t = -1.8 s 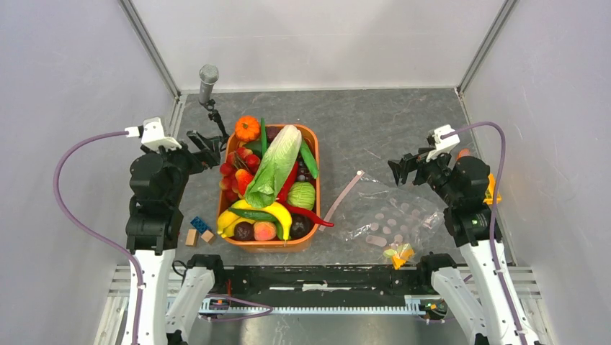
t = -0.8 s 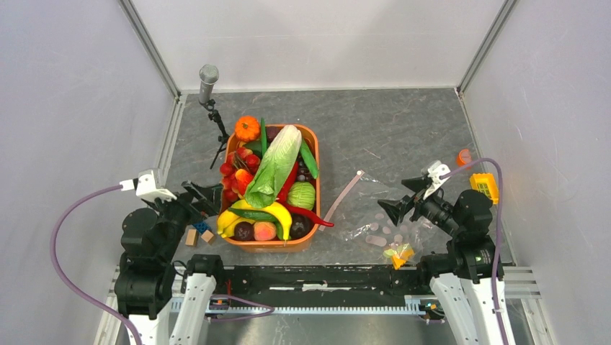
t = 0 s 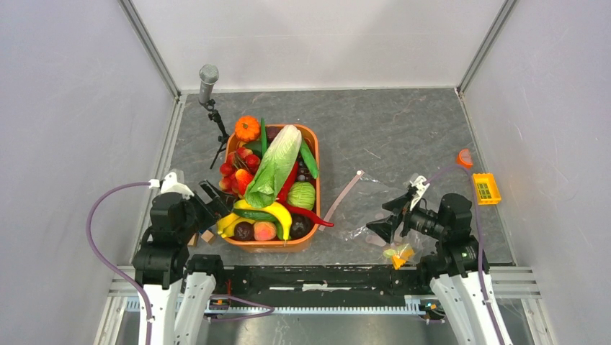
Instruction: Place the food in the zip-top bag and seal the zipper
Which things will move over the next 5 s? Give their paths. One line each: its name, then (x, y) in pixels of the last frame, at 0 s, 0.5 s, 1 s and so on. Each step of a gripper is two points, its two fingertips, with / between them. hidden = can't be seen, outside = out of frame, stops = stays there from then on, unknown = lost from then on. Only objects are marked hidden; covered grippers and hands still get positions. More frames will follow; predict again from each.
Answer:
orange basket of toy produce: (270, 187) (270, 187) (270, 187) (270, 184) (271, 179) (275, 157) (274, 137) (268, 127) stops
green napa cabbage: (273, 167) (273, 167) (273, 166) (274, 164) (275, 157) (279, 133) (277, 111) (271, 101) stops
yellow banana: (269, 212) (269, 212) (269, 211) (270, 208) (270, 202) (272, 174) (272, 149) (269, 136) stops
grey microphone on black tripod: (212, 110) (212, 110) (212, 110) (212, 110) (212, 110) (208, 103) (206, 99) (202, 98) stops
robot's left gripper: (211, 208)/(233, 196) (217, 205)/(237, 192) (218, 203)/(237, 191) (218, 204)/(235, 190) (225, 196)/(240, 182) (231, 173)/(245, 160) (232, 147)/(246, 133) (226, 136)/(241, 121) (220, 144)/(236, 128) (199, 138)/(219, 122) (210, 154)/(232, 149)
robot's right gripper: (367, 224)/(381, 206) (336, 254)/(346, 230) (310, 260)/(326, 235) (294, 254)/(313, 231) (291, 236)/(314, 219) (291, 213)/(315, 200) (286, 188)/(310, 178) (279, 182)/(301, 171) (283, 189)/(305, 175) (309, 197)/(332, 183) (335, 198)/(359, 192)

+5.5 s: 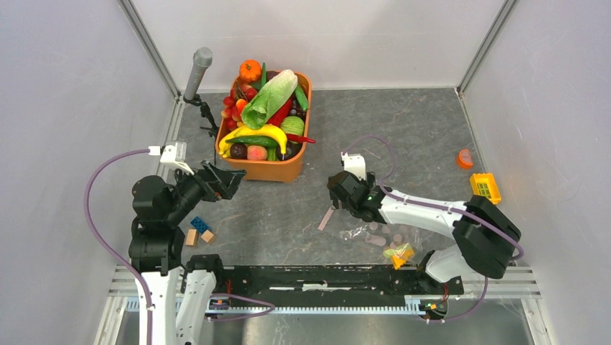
clear zip-top bag with pink zipper: (384, 214) (384, 214) (384, 214) (384, 216) (380, 214) (377, 212) (377, 212) (376, 215) (375, 199) (368, 174) (366, 174)
robot's left gripper: (222, 169)/(244, 169) (223, 172)/(245, 172) (224, 174)/(246, 174) (235, 176)/(253, 180) (294, 203)/(310, 216) (324, 202)/(343, 209) (335, 207)/(349, 212) (349, 215)/(349, 215) (350, 195)/(350, 195) (348, 177)/(348, 177) (345, 177)/(345, 177)
robot's right gripper: (338, 197)/(364, 194) (333, 200)/(355, 199) (345, 200)/(346, 200) (346, 205)/(346, 205) (341, 200)/(341, 200) (350, 202)/(350, 202) (353, 204)/(353, 204) (354, 202)/(354, 202) (360, 186)/(380, 184) (351, 167)/(366, 167) (351, 170)/(363, 170)

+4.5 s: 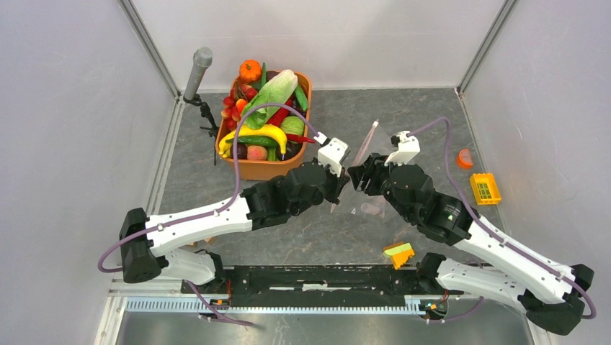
clear zip-top bag with pink zipper: (368, 174) (366, 174) (367, 175) (375, 171) (383, 170) (382, 172) (378, 173) (375, 177) stops
robot's left gripper: (348, 177)/(348, 177) (345, 177)/(345, 177) (340, 177)/(340, 177) (335, 167)/(335, 167) (331, 161)/(354, 171) (292, 123)/(320, 134) (268, 89)/(295, 100) (262, 88)/(288, 100) (251, 86)/(277, 97) (257, 98)/(276, 106) (260, 93)/(277, 99)
robot's right gripper: (351, 167)/(366, 167) (351, 170)/(363, 170) (356, 169)/(356, 169) (386, 164)/(386, 164) (386, 172)/(386, 172) (374, 165)/(374, 165) (367, 170)/(367, 170) (362, 175)/(362, 175) stops

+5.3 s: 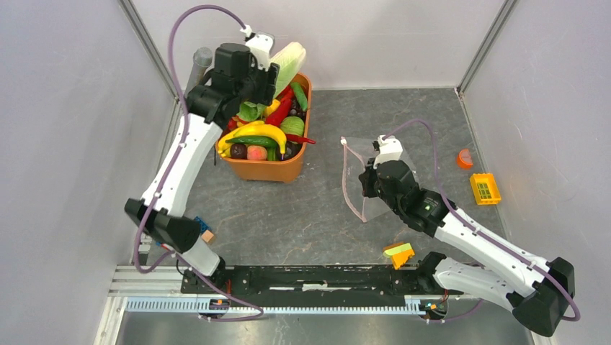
green napa cabbage: (272, 81) (304, 146) (306, 183) (308, 193) (312, 190) (317, 189) (318, 198) (327, 195) (335, 182) (341, 183) (343, 181)
clear zip-top bag with pink zipper: (376, 177) (378, 170) (378, 171) (379, 174) (378, 179) (370, 179) (362, 173) (355, 171) (356, 178) (359, 185) (361, 185)
robot's left gripper: (256, 84)/(274, 90) (281, 153)/(295, 161) (284, 186)/(297, 195) (293, 191)/(307, 198) (288, 179)/(303, 186) (301, 190)/(312, 201) (300, 197)/(310, 207) (313, 190)/(323, 199) (321, 181)/(332, 187) (330, 181)/(340, 188) (335, 181)/(344, 189)
robot's right gripper: (362, 175)/(362, 175) (364, 166)/(364, 166) (366, 165)/(366, 165) (362, 171)/(362, 171) (353, 178)/(353, 178) (354, 179)/(354, 179) (350, 180)/(350, 180) (343, 181)/(343, 181) (340, 185)/(340, 185) (337, 186)/(337, 186) (342, 181)/(342, 181)

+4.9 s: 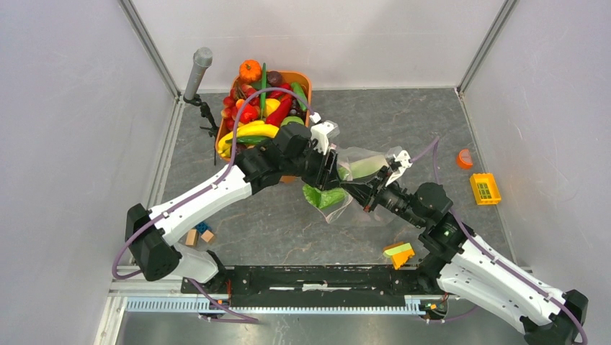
green napa cabbage: (344, 181) (338, 181) (335, 177) (338, 175) (341, 196) (341, 200) (340, 200) (345, 195) (342, 198) (342, 201) (348, 202)
clear zip-top bag with pink zipper: (361, 185) (360, 187) (357, 183) (355, 181) (350, 189) (349, 190) (348, 190) (346, 184) (349, 190) stops
robot's left gripper: (331, 178)/(342, 184) (329, 179)/(339, 186) (327, 168)/(336, 177) (327, 158)/(341, 174) (304, 148)/(326, 168) (304, 179)/(326, 189) (328, 183)/(328, 183) (348, 138)/(348, 138) (345, 150)/(345, 150) (335, 159)/(335, 159) (310, 150)/(333, 162)
robot's right gripper: (341, 183)/(341, 183) (341, 185)/(341, 185) (340, 192)/(340, 192) (342, 185)/(342, 185) (344, 172)/(344, 172) (343, 174)/(343, 174) (345, 177)/(345, 177) (363, 174)/(363, 174) (355, 172)/(355, 172) (348, 176)/(348, 176) (352, 171)/(352, 171)

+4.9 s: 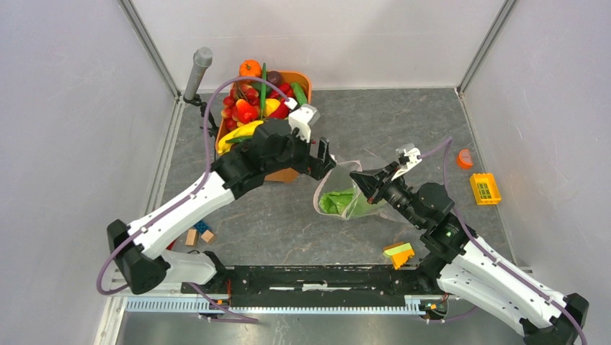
green napa cabbage: (347, 202) (350, 204) (351, 204) (351, 204) (351, 204) (351, 205) (350, 207) (335, 222) (335, 223) (341, 211) (345, 200)
yellow banana: (267, 133) (267, 133) (268, 132) (268, 129) (269, 125) (288, 160) (317, 216) (329, 218) (336, 209) (350, 197) (358, 189)
clear zip-top bag with pink zipper: (353, 189) (355, 191) (356, 192) (356, 192) (356, 192) (355, 192) (353, 193) (339, 205) (337, 207) (345, 195) (351, 189)
robot's left gripper: (310, 150)/(334, 162) (264, 135)/(291, 140) (274, 144)/(293, 146) (283, 146)/(286, 146) (281, 145)/(283, 146) (291, 184)/(292, 186) (302, 244)/(301, 246) (310, 241)/(310, 243) (323, 219)/(324, 223) (312, 188)/(324, 209) (262, 156)/(289, 166)
robot's right gripper: (352, 171)/(352, 171) (351, 175)/(351, 175) (353, 174)/(353, 174) (353, 174)/(353, 174) (353, 174)/(353, 174) (351, 176)/(351, 176) (344, 181)/(344, 181) (336, 190)/(336, 190) (337, 199)/(337, 199) (349, 180)/(349, 180) (369, 159)/(369, 159)

